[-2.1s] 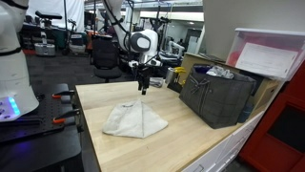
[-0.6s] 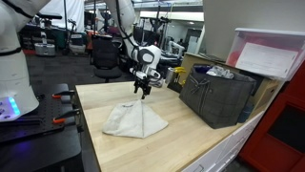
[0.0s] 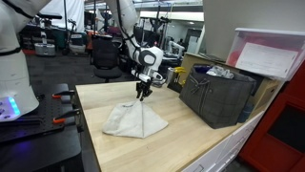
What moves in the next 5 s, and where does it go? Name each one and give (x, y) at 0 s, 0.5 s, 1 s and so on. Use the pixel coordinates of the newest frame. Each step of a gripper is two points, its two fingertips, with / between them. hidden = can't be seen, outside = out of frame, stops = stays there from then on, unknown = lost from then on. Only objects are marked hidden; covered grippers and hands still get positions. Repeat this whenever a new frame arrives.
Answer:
white patterned towel: (135, 121) (135, 121) (135, 119) (136, 120) (137, 120) (139, 120) (147, 121) (150, 122) (148, 126) (145, 132) (143, 137)
gripper: (142, 101)/(138, 98) (141, 99)/(141, 99) (149, 95)/(149, 95) (157, 100)/(157, 100) (164, 101)/(164, 101) (181, 102)/(181, 102) (200, 107)/(200, 107) (200, 115)/(200, 115) (173, 129)/(173, 130) (140, 157)/(141, 157) (114, 168)/(114, 168)

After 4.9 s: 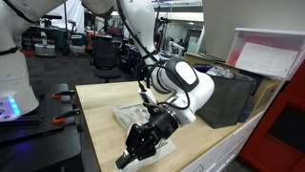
gripper: (120, 167)/(120, 167) (112, 158)/(117, 161) (137, 108)/(143, 113) (137, 103)/(142, 102) (125, 111)/(129, 108) (118, 113)/(123, 110) (119, 117)/(123, 114) (122, 118)/(127, 115) (121, 113)/(125, 110) (120, 115)/(122, 112) (121, 111)/(121, 111)

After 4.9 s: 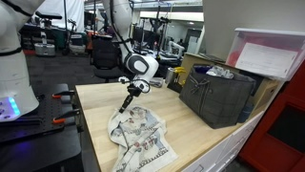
white patterned towel: (140, 140) (133, 139) (130, 133) (127, 125) (127, 124) (127, 124) (127, 124) (127, 124) (127, 124) (134, 127) (142, 131)
gripper: (121, 112)/(122, 112) (121, 101)/(121, 100) (124, 91)/(123, 90) (123, 87)/(123, 86) (125, 87)/(123, 84) (139, 94)/(134, 89) (144, 117)/(141, 108) (147, 127)/(146, 124) (150, 132)/(150, 132) (161, 135)/(161, 135) (173, 141)/(173, 141)

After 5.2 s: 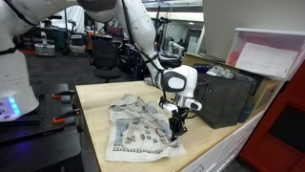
gripper: (174, 141)/(174, 141) (167, 122)/(162, 117) (153, 100)/(145, 91) (138, 102)/(130, 93) (133, 105)/(125, 95) (136, 106)/(129, 96) (137, 105)/(130, 95) (136, 102)/(130, 93) (131, 99)/(128, 94) (130, 93)/(130, 92) (119, 83)/(119, 83)

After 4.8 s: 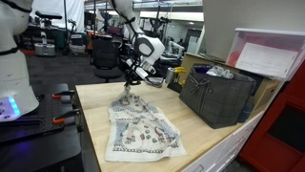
white patterned towel: (142, 129) (140, 127) (141, 129) (141, 129) (141, 129) (141, 129) (141, 129) (141, 129) (142, 126) (143, 123) (143, 120)
gripper: (126, 87)/(126, 87) (112, 79)/(111, 79) (112, 78)/(105, 74) (130, 80)/(117, 75) (143, 84)/(130, 82) (146, 94)/(133, 94) (145, 99)/(139, 99) (142, 100)/(142, 100) (144, 94)/(144, 94) (146, 82)/(146, 82) (151, 78)/(145, 77)

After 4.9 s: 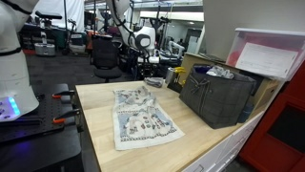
gripper: (150, 78)/(144, 77) (161, 85)/(149, 84) (165, 107)/(150, 103) (159, 118)/(147, 113) (149, 129)/(145, 127) (144, 134)/(144, 134) (143, 140)/(143, 139) (140, 148)/(140, 147) (154, 121)/(144, 116) (155, 91)/(140, 86) (157, 75)/(144, 70)

